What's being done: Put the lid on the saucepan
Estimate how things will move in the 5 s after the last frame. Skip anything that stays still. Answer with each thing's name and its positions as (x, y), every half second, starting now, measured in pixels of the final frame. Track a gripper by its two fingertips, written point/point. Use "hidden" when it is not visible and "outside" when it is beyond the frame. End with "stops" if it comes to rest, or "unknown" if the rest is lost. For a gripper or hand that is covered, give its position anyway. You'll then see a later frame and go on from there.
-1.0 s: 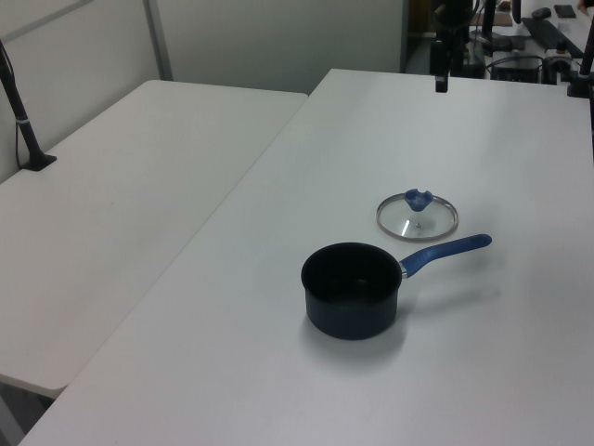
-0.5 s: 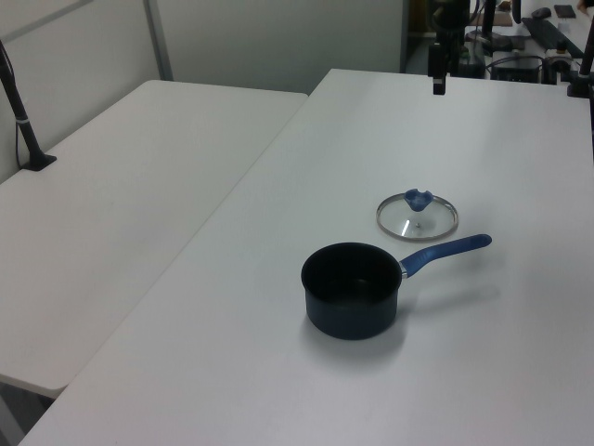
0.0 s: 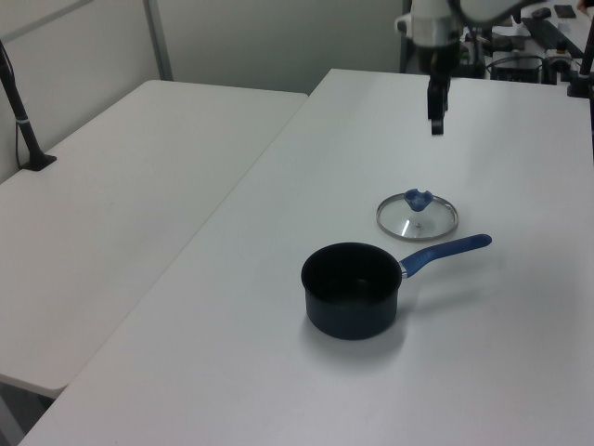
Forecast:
glass lid with blue knob: (418, 216) (418, 216) (418, 217) (418, 214) (401, 197) (366, 217) (345, 247) (350, 270) (355, 277) stops
gripper: (443, 113)/(438, 135) (423, 176)/(420, 198) (418, 199)/(416, 217) (419, 203)/(416, 217) (404, 171)/(397, 185) (371, 201)/(362, 217) (350, 230)/(339, 247) (354, 252)/(343, 270) (355, 249)/(339, 275) (389, 144)/(372, 166) (454, 69)/(439, 88)

